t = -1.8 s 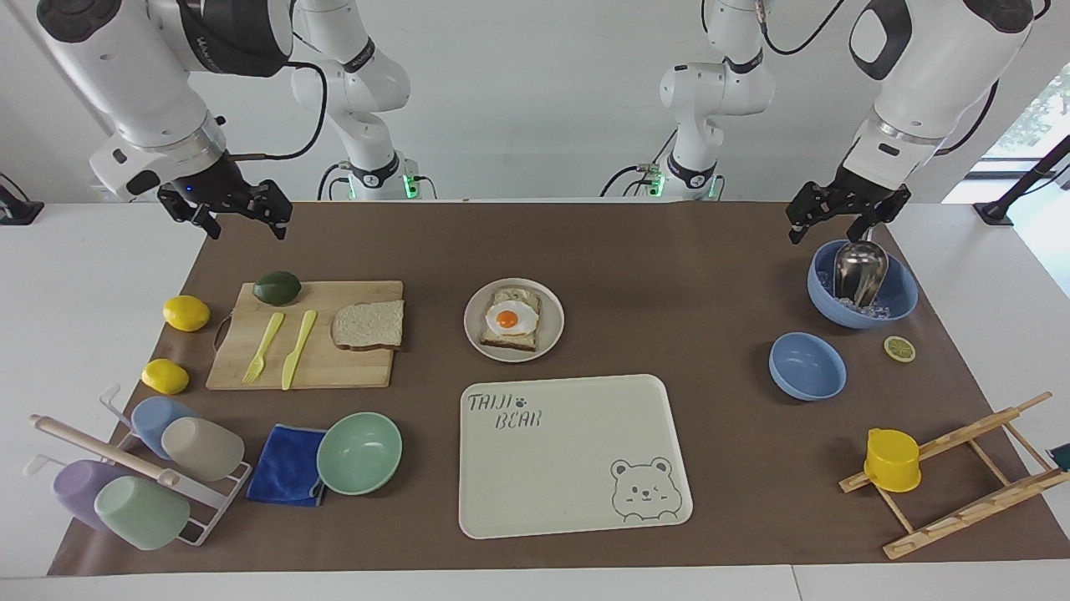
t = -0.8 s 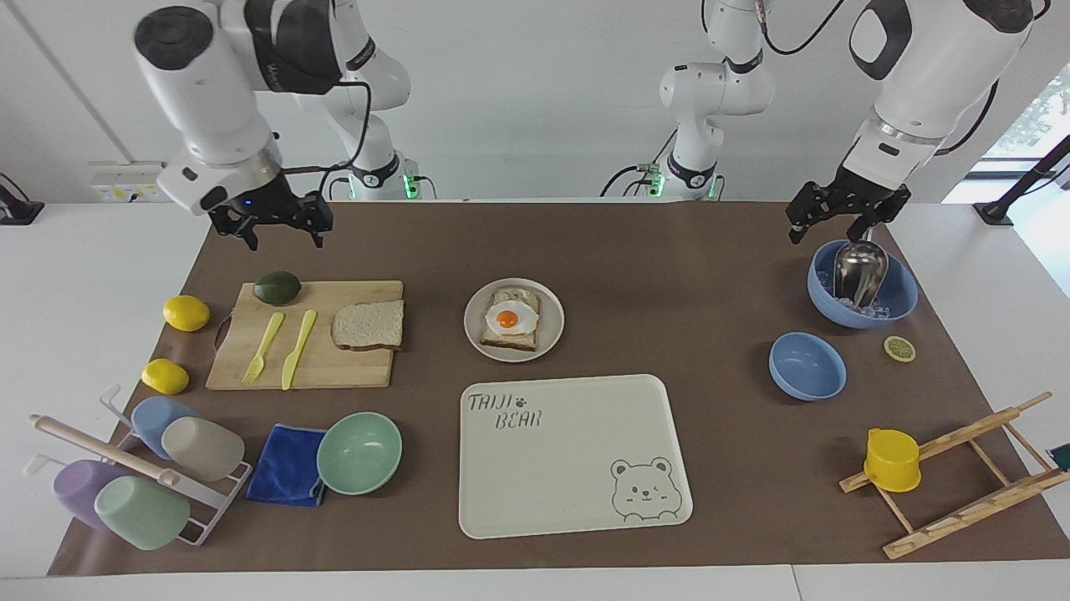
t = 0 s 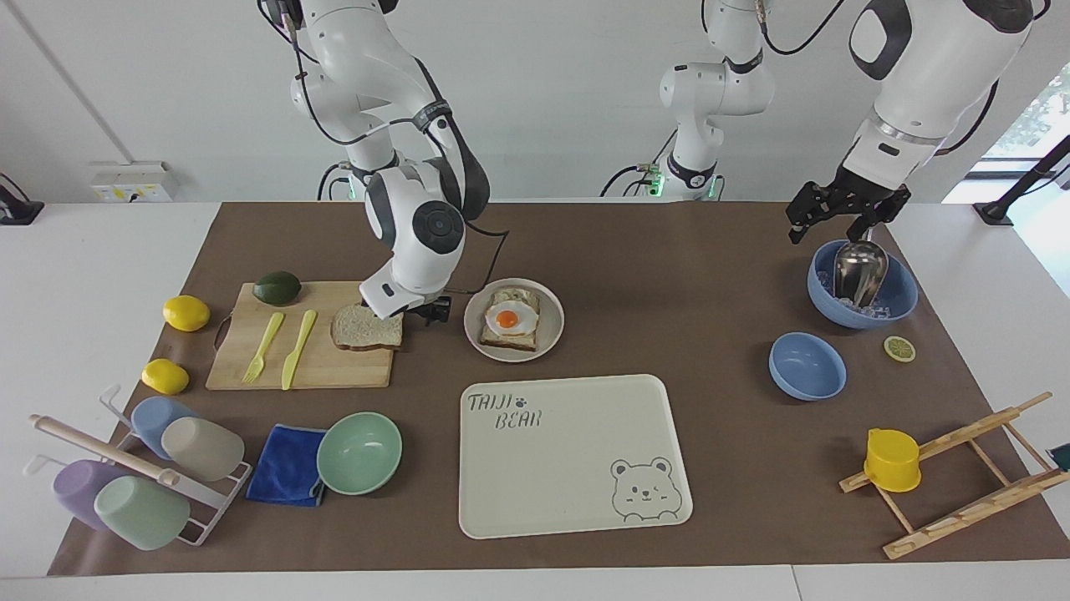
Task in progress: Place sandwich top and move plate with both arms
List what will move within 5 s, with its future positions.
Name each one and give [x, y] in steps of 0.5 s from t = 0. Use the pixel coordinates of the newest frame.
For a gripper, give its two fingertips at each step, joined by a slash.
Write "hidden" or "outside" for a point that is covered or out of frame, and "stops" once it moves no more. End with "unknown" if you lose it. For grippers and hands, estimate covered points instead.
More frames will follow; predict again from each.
plain bread slice: [368, 324] [368, 324] [368, 324] [368, 324] [367, 324] [371, 321] [429, 301] [474, 300] [492, 306] [502, 308] [503, 307]
robot's right gripper: [378, 312]/[424, 321] [377, 317]/[422, 326] [374, 318]/[417, 325] [377, 321]/[408, 326] [380, 322]/[400, 325] [391, 314]/[397, 315] [452, 276]/[456, 277] [493, 287]/[498, 288] [518, 293]/[522, 294] [523, 298]/[530, 299] [517, 295]/[549, 303]

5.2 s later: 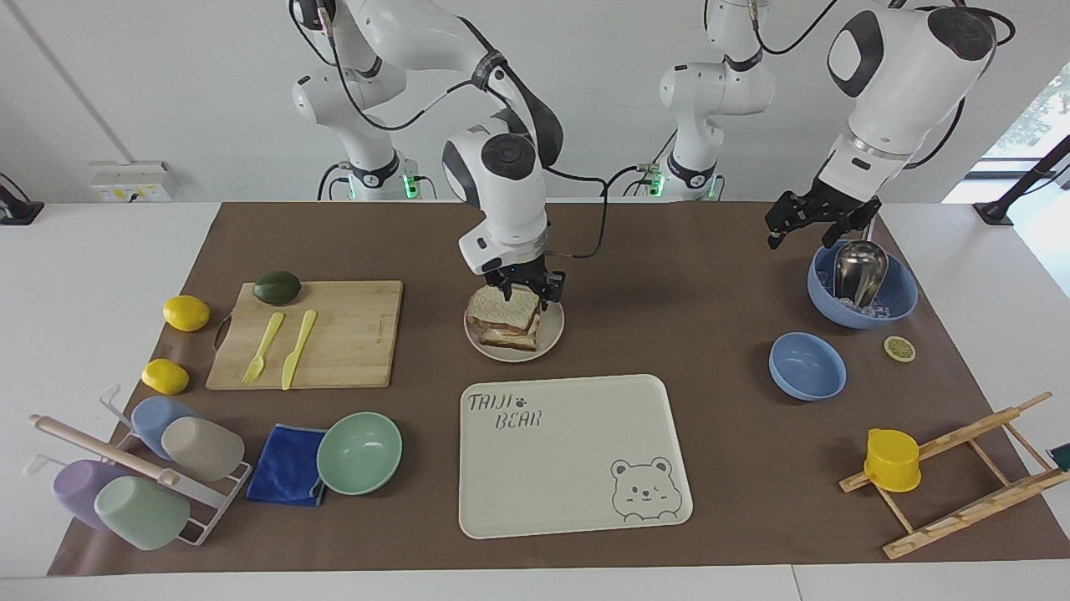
plain bread slice: [503, 307] [503, 307] [503, 307] [503, 307] [503, 307] [505, 307] [505, 308] [506, 311] [533, 332] [571, 405] [581, 443]
round white plate: [513, 319] [513, 319] [513, 319] [513, 319] [513, 319] [515, 319] [515, 320] [517, 321] [544, 342] [582, 414] [592, 453]
toast with fried egg: [510, 319] [510, 319] [510, 319] [510, 319] [510, 319] [512, 321] [513, 321] [514, 322] [542, 345] [580, 418] [590, 456]
robot's left gripper: [775, 245]/[824, 244] [692, 270]/[734, 273] [583, 298]/[624, 302] [555, 317]/[594, 321] [559, 321]/[589, 324] [561, 322]/[582, 324] [566, 323]/[571, 323] [559, 319]/[561, 319] [595, 333]/[596, 333] [637, 402]/[638, 401] [646, 437]/[647, 437]
robot's right gripper: [509, 298]/[542, 307] [393, 298]/[442, 305] [298, 250]/[350, 253] [277, 232]/[331, 234] [254, 232]/[311, 233] [229, 213]/[286, 214] [223, 221]/[281, 221] stops

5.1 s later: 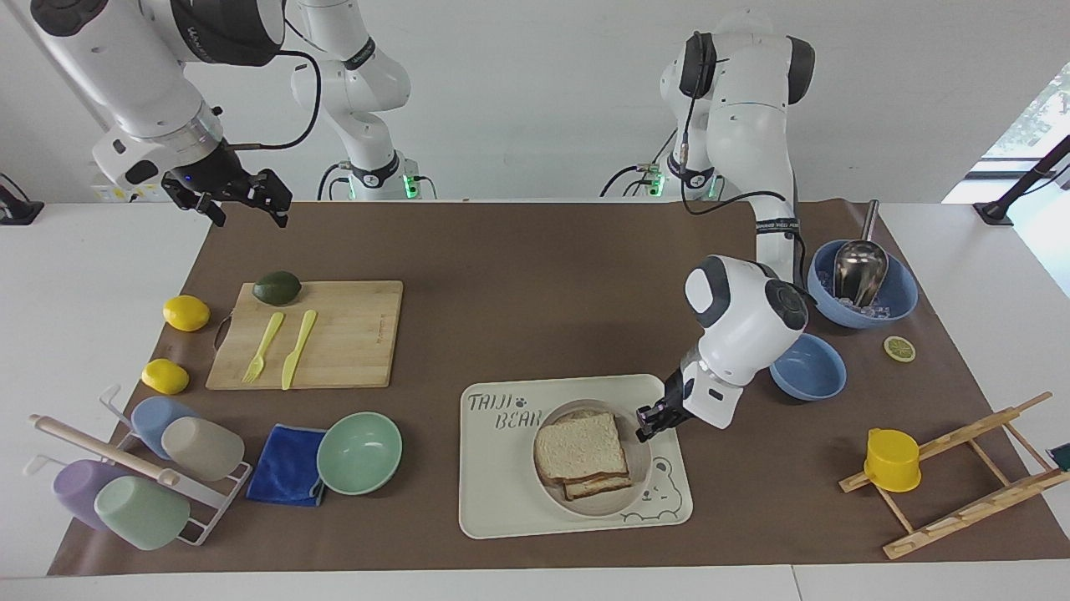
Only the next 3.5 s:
robot's left gripper: [643, 438]/[644, 438] [639, 438]/[643, 437] [637, 439]/[671, 430] [725, 397]/[765, 386] [795, 281]/[843, 272] [819, 209]/[870, 202] [794, 224]/[844, 221] [802, 228]/[856, 225]

